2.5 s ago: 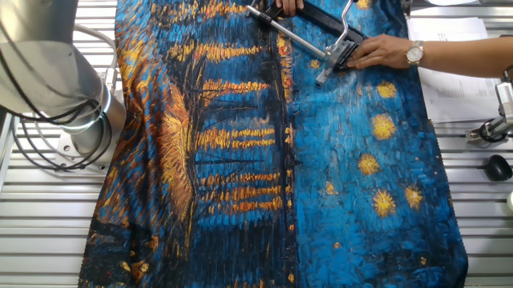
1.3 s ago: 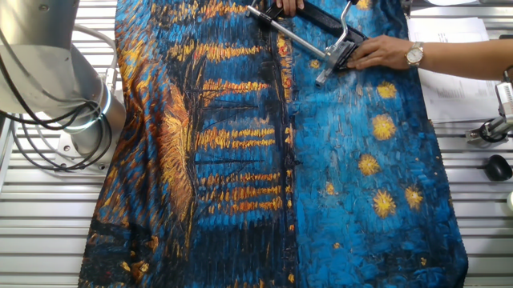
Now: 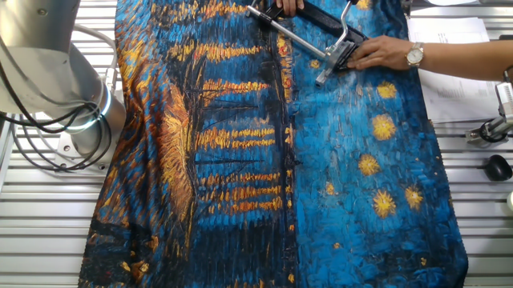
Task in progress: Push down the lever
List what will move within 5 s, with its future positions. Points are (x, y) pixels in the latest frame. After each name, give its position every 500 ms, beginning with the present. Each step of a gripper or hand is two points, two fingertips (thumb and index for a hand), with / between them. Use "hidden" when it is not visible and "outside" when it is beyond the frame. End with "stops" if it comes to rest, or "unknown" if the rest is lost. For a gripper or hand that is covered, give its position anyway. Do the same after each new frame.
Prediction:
gripper: outside outside outside outside/(366, 3) outside/(365, 4) outside/(365, 4) outside/(364, 4) outside/(364, 4) outside/(364, 7) stops

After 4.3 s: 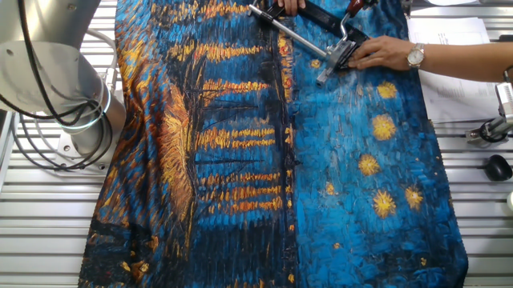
human hand on the right: (358, 68)/(349, 65) (358, 68)/(349, 65) (358, 68)/(349, 65) (358, 68)/(349, 65) (358, 68)/(349, 65) (372, 70)/(360, 61) (395, 67)/(382, 59) (412, 57)/(400, 51) (456, 39)/(444, 32) outside outside
gripper: outside/(364, 7) (353, 3)/(364, 9) (353, 2)/(365, 8) outside/(369, 8) outside/(376, 2) outside outside outside outside stops

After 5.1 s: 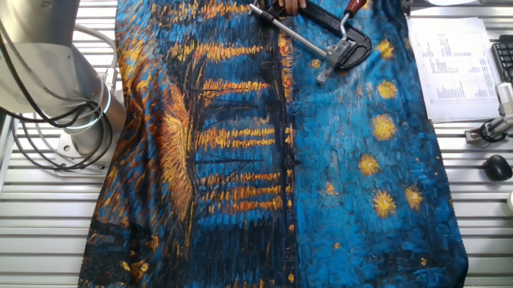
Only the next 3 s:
gripper: outside outside outside outside outside outside (345, 10)/(352, 22)

